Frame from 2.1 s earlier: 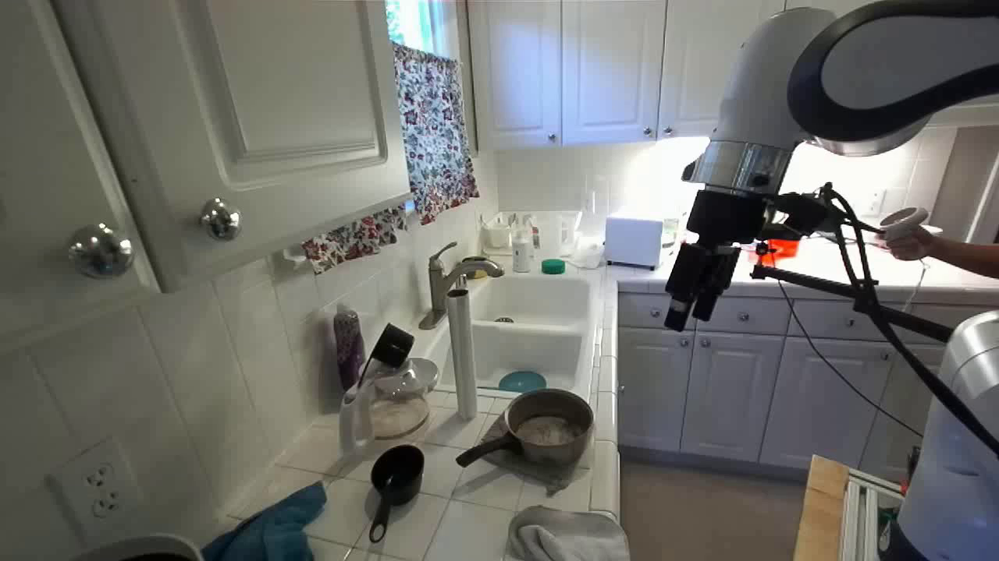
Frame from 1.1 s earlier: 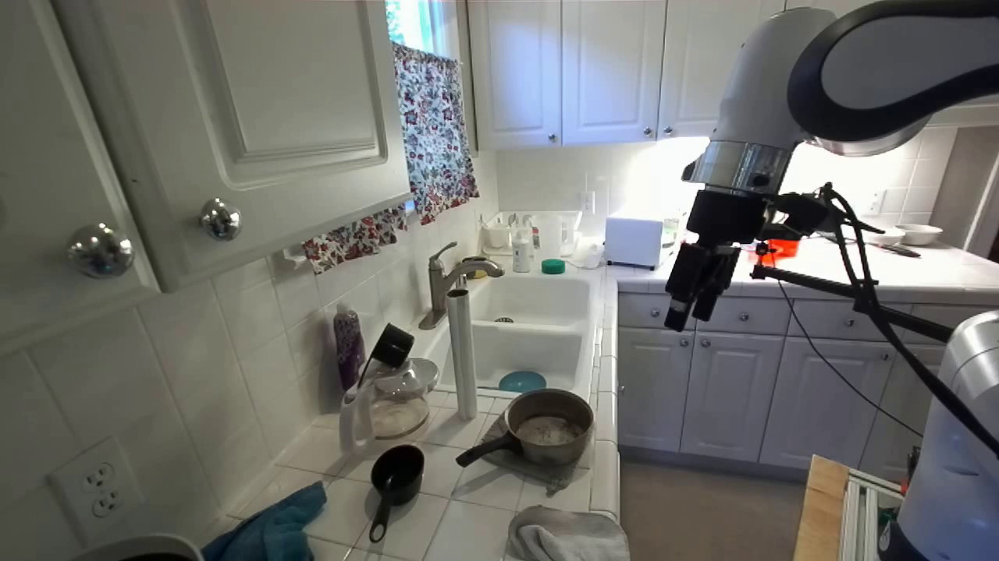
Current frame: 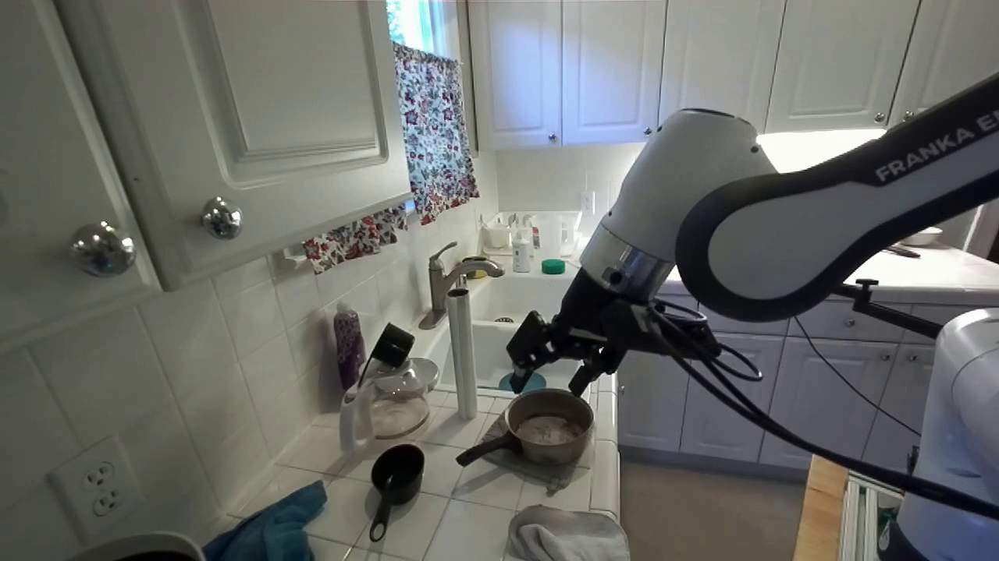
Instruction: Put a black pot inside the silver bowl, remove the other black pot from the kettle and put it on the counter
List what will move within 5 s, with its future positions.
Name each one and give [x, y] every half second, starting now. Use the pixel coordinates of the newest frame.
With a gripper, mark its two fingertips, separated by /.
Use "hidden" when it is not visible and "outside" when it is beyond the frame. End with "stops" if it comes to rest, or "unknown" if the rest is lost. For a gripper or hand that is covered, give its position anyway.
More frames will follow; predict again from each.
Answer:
gripper: [570, 391]/[516, 388] [566, 402]/[511, 399] [527, 425]/[475, 422] [459, 478]/[401, 479] [445, 490]/[386, 492] [451, 506]/[396, 509] [431, 507]/[378, 509] [410, 523]/[357, 526] [392, 531]/[366, 533] [378, 528]/[375, 528] [369, 548]/[366, 549]

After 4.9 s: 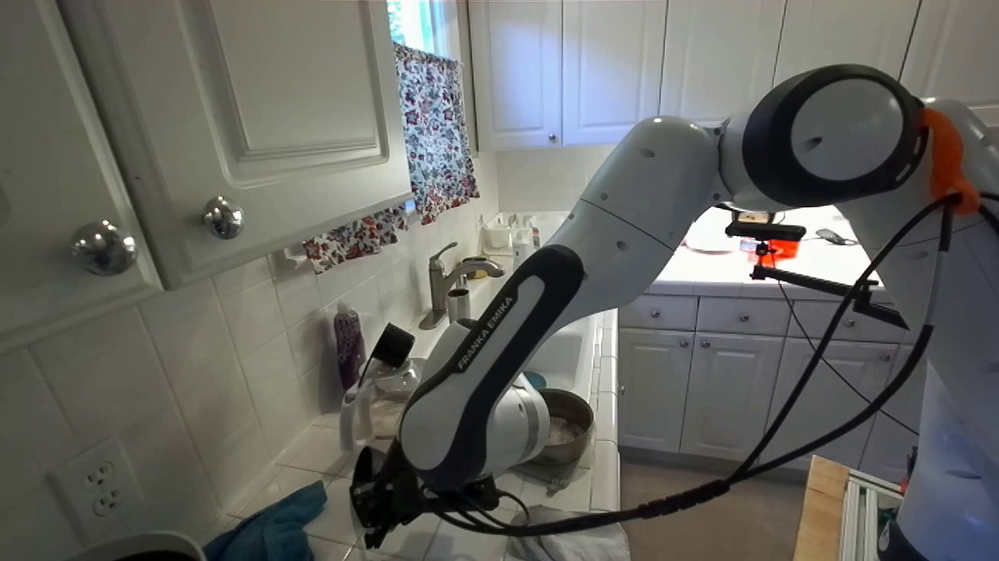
black pot with long handle: [378, 480] [394, 446] [410, 413] [437, 399] [467, 394] [497, 392] [521, 395] [526, 394] [532, 393] [535, 408] [539, 426]
gripper: [373, 541]/[370, 541] [367, 540]/[364, 540] [397, 481]/[394, 480] [436, 455]/[433, 454] [459, 446]/[457, 444] [471, 427]/[469, 425] [486, 429]/[484, 426] [490, 399]/[489, 396] [484, 405]/[483, 402] [477, 412]/[477, 409] [483, 420]/[483, 416]

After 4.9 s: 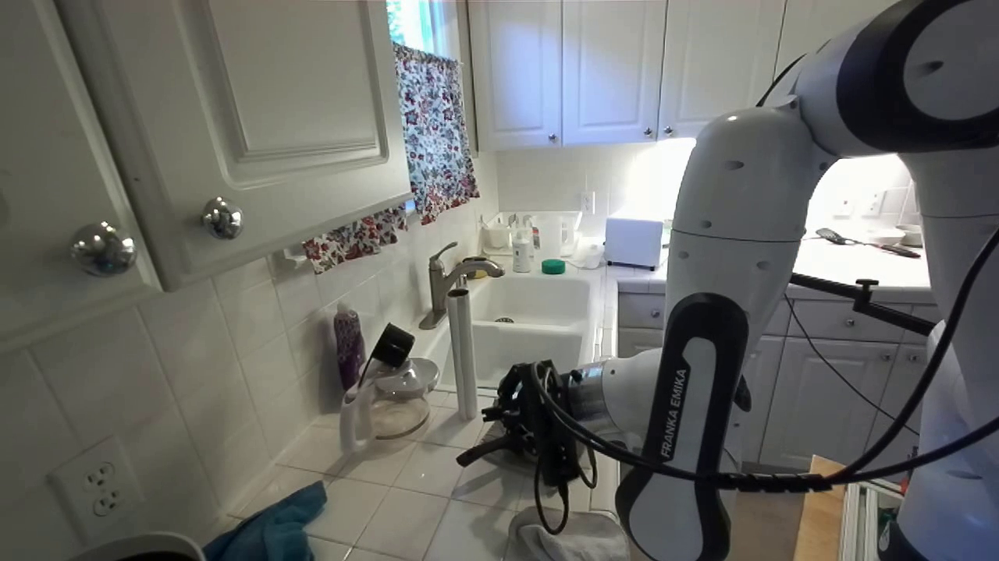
gripper: [484, 418]/[483, 415] [495, 476]/[484, 452] outside/[436, 545] outside [555, 556]/outside [589, 469]/[541, 510] [617, 428]/[586, 478] [618, 428]/[587, 478] [599, 410]/[573, 455] [554, 405]/[510, 433] [531, 395]/[483, 414]

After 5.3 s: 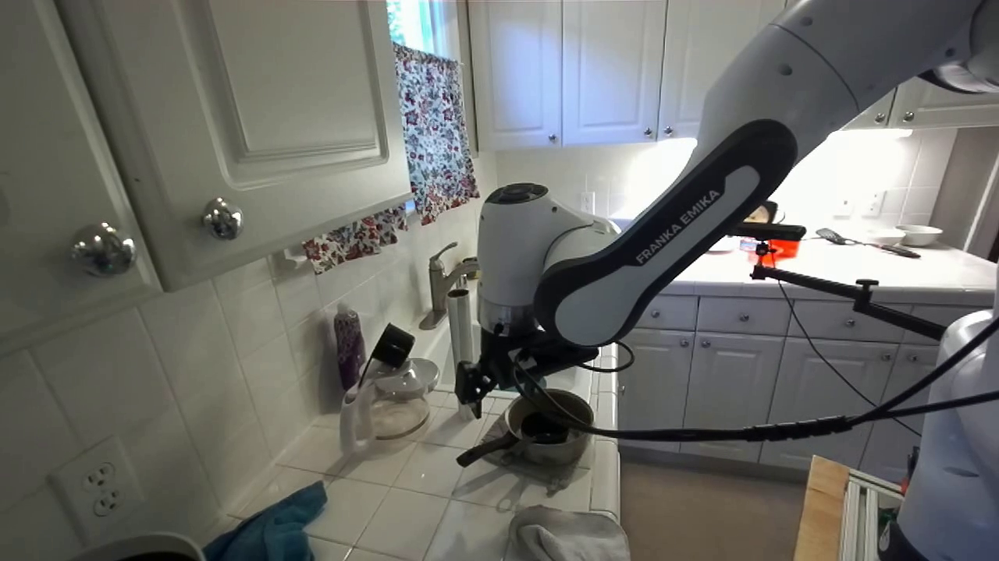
small black pot with green mark: [390, 349] [390, 349] hidden hidden hidden hidden hidden hidden hidden [448, 435] [452, 433]
gripper: [525, 394]/[477, 411] [470, 375]/[423, 376] [407, 364]/[359, 365] [376, 391]/[326, 392] [367, 383]/[317, 382] [367, 380]/[320, 376] [358, 376]/[335, 373] [347, 373]/[347, 373] [355, 375]/[337, 372] [362, 396]/[319, 389] [412, 425]/[364, 418]

